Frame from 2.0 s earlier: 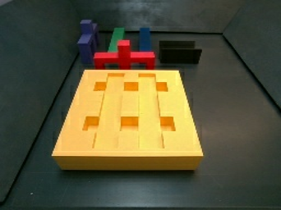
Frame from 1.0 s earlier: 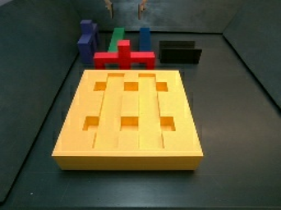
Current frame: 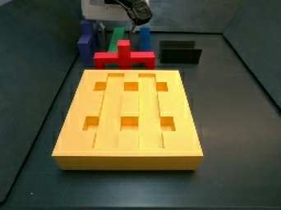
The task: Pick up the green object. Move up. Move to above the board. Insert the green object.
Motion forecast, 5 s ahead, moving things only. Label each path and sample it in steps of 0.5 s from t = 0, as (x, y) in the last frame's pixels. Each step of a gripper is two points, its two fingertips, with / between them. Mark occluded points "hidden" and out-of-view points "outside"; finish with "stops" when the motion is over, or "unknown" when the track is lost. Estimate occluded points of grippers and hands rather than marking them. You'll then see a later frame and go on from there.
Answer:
green rectangular bar: (117, 42) (117, 42) (117, 42) (117, 42) (117, 42) (117, 42) (119, 41) (118, 41) (118, 41) (119, 37) (116, 18)
robot gripper: (105, 41)/(130, 42) (105, 39)/(130, 40) (108, 41)/(132, 42) (107, 43)/(132, 44) (106, 43)/(132, 44) (106, 44)/(132, 45) (112, 44)/(126, 45) (112, 43)/(125, 44) (112, 43)/(125, 44) (112, 38)/(126, 39) (112, 29)/(126, 30)

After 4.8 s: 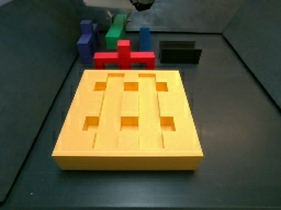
green rectangular bar: (117, 30) (114, 0) hidden hidden hidden hidden (115, 8) (116, 42) (113, 71) (109, 90) (106, 99)
robot gripper: (112, 29)/(126, 30) outside outside outside outside outside (101, 12)/(133, 13) (102, 42)/(132, 43) (101, 69)/(127, 70) (97, 86)/(122, 88) (96, 93)/(119, 95)

